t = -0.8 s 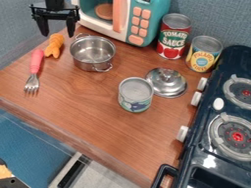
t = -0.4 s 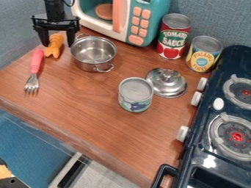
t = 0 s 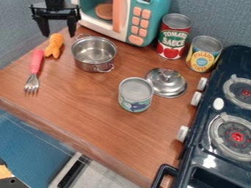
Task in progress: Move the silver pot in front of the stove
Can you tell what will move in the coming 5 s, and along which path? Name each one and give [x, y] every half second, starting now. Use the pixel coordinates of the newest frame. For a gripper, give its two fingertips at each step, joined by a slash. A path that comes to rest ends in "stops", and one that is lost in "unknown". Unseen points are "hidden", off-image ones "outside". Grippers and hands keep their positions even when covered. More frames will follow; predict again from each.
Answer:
silver pot: [94, 54] [94, 54] [94, 54] [94, 54] [97, 54] [101, 55] [105, 41] [121, 51] [129, 95] [136, 128] [141, 142]
black robot gripper: [47, 36]/[72, 37] [63, 37]/[90, 36] [65, 44]/[92, 43] [63, 53]/[90, 52] [69, 57]/[86, 56] [76, 60]/[84, 59] [79, 43]/[84, 43] [92, 53]/[96, 52] [101, 90]/[106, 91] [110, 117]/[115, 119] [114, 126]/[122, 132]

